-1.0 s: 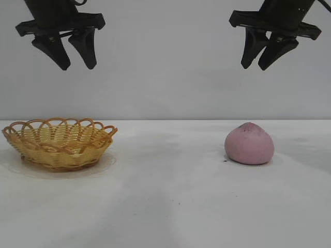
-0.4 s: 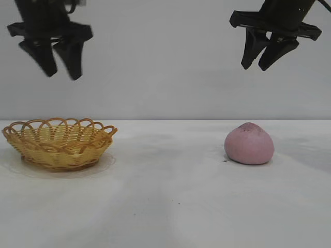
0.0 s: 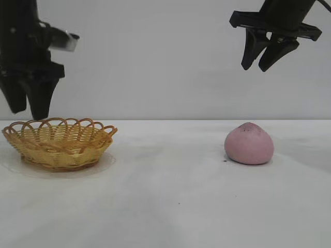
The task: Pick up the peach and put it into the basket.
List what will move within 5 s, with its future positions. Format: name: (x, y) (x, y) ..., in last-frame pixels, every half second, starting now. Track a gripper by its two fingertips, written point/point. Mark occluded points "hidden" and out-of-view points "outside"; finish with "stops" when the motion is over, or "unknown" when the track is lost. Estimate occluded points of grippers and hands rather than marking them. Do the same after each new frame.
yellow wicker basket: (59, 144) (77, 142) (132, 133) (140, 140) (140, 147) stops
pink peach: (249, 144) (249, 144) (249, 144) (249, 144) (249, 144) (249, 144) (249, 144) (249, 144) (249, 144) (249, 144) (240, 129)
left gripper: (18, 112)/(40, 119) (38, 135)/(44, 135) (79, 132)/(86, 126) (81, 143)/(90, 135) (62, 145)/(95, 127) (20, 119)/(55, 107) outside outside outside outside outside
right gripper: (245, 69)/(263, 71) (246, 70)/(264, 72) (246, 72)/(264, 73) (246, 72)/(264, 73) (245, 72)/(263, 73) (240, 72)/(258, 74) (240, 73)/(258, 75) (239, 73)/(258, 75) (240, 76)/(259, 78) (246, 84)/(265, 88) (239, 87)/(257, 89)

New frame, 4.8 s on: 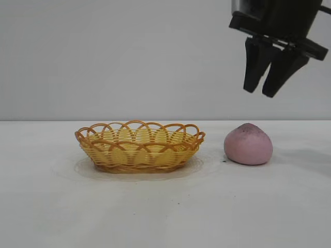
pink peach: (249, 144) (225, 106) (185, 86) (145, 125) (140, 140) stops
right gripper: (249, 92)/(269, 97) (224, 78)/(240, 78) (186, 76)/(197, 73) (138, 110)/(161, 110) (198, 88)/(226, 89) (277, 68)/(301, 68) outside outside outside outside outside

